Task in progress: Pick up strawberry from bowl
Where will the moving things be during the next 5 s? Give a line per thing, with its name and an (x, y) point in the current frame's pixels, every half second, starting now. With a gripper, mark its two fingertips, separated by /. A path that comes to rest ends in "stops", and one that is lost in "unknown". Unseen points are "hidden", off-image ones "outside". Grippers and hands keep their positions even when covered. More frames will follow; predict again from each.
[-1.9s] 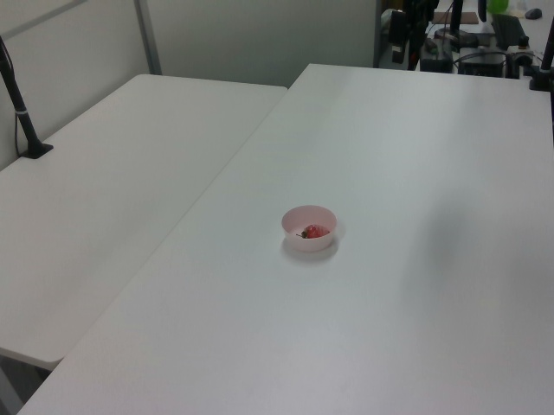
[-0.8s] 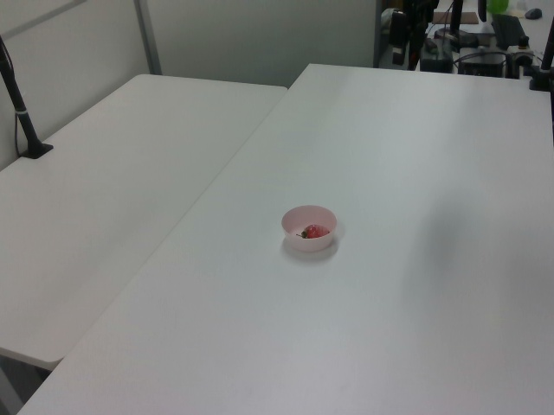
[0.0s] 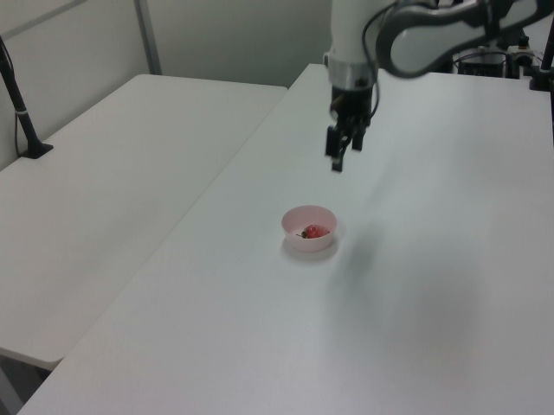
gripper: (358, 148)/(340, 168) (330, 200)/(296, 202) (330, 216)/(299, 212) (328, 227)/(300, 224) (321, 230)/(303, 228) (310, 208)/(299, 207) (314, 199)/(303, 198) (330, 220)/(301, 218) (335, 226)/(302, 225) (325, 233)/(312, 233) (322, 232)/(311, 232)

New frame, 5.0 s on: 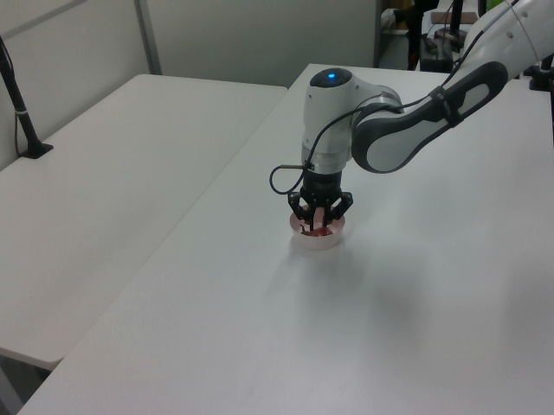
red strawberry: (319, 233) (318, 232) (316, 231) (313, 229) (309, 223) (307, 213) (313, 191) (339, 162) (381, 144) (403, 148) (407, 154)
gripper: (322, 232)/(311, 232) (334, 229)/(300, 231) (324, 232)/(305, 233) (322, 227)/(305, 228) (319, 219)/(304, 220) (316, 214)/(302, 214) (322, 188)/(308, 189) (344, 159)/(331, 162) (388, 130)/(380, 135) (408, 144)/(400, 150) (412, 114)/(390, 130)

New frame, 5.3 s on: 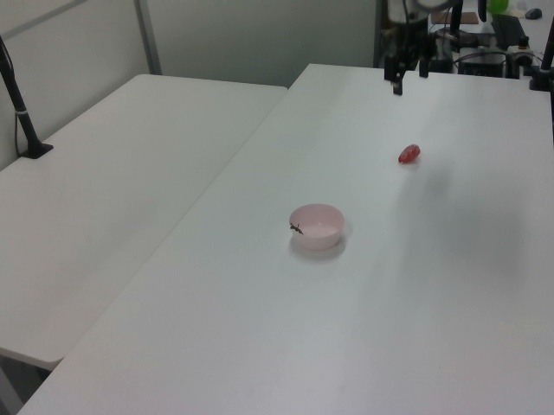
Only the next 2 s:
gripper: (423, 80)/(399, 96) (417, 57)/(392, 68) (407, 61)/(385, 74) (401, 65)/(386, 80) (402, 62)/(387, 77)

